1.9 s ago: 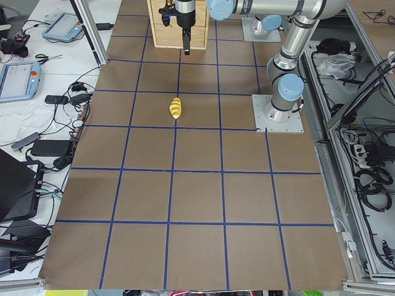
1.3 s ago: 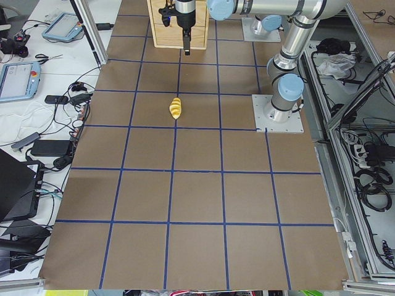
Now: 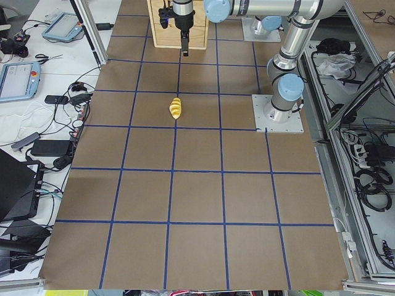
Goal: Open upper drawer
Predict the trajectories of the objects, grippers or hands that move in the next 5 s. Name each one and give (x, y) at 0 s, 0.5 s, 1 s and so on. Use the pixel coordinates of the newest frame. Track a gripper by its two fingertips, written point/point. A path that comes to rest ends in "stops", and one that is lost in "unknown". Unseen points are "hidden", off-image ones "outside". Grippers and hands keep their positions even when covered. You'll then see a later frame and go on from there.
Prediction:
black two-finger gripper: (186, 56)/(186, 53) (183, 53)/(183, 50) (181, 49)/(181, 46) (179, 39)/(179, 36) (178, 33)/(178, 30) (177, 30)/(177, 27) (177, 28)/(177, 25) stops

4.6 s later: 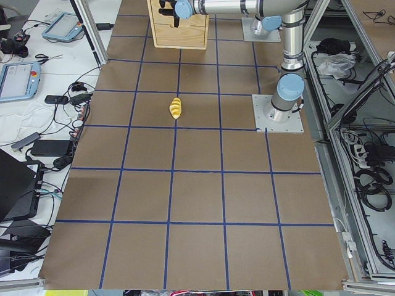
wooden drawer with black handle: (178, 3) (178, 3) (178, 4) (178, 4) (178, 5) (178, 6) (178, 8) (177, 10) stops
black two-finger gripper: (176, 27)/(176, 24) (175, 28)/(175, 25) (173, 28)/(173, 25) (172, 29)/(172, 26) (172, 30)/(172, 27) (171, 30)/(171, 28) (170, 32)/(170, 30) (169, 35)/(169, 32) stops

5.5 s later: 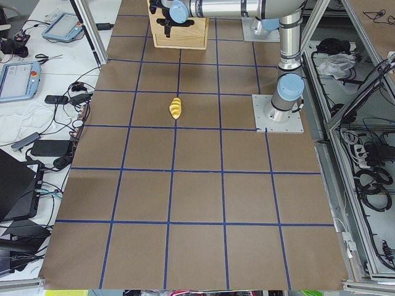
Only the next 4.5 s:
wooden drawer with black handle: (177, 12) (177, 13) (177, 15) (177, 16) (177, 17) (177, 19) stops

